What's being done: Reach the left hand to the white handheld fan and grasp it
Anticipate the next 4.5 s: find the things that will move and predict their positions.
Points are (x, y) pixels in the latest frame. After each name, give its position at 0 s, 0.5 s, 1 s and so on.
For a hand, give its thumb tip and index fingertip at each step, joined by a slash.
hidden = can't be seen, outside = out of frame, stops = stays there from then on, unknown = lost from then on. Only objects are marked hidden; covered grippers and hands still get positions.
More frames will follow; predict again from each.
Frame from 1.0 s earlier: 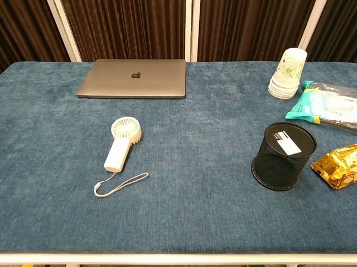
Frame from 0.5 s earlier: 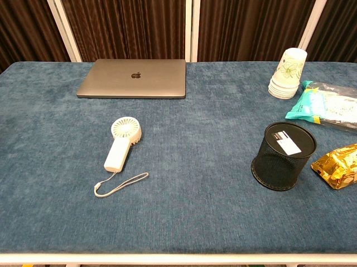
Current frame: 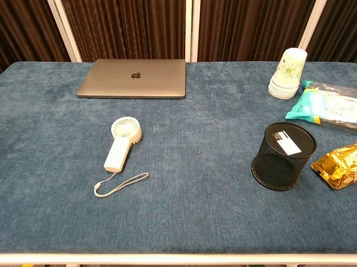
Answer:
left robot hand: outside (0, 123)/(14, 90) (24, 168)/(91, 131) (63, 172)/(121, 138) (71, 172)/(124, 141) (71, 171)/(123, 140) (71, 172)/(122, 140) (73, 174)/(124, 142) (63, 157)/(115, 122) (47, 131)/(100, 91)

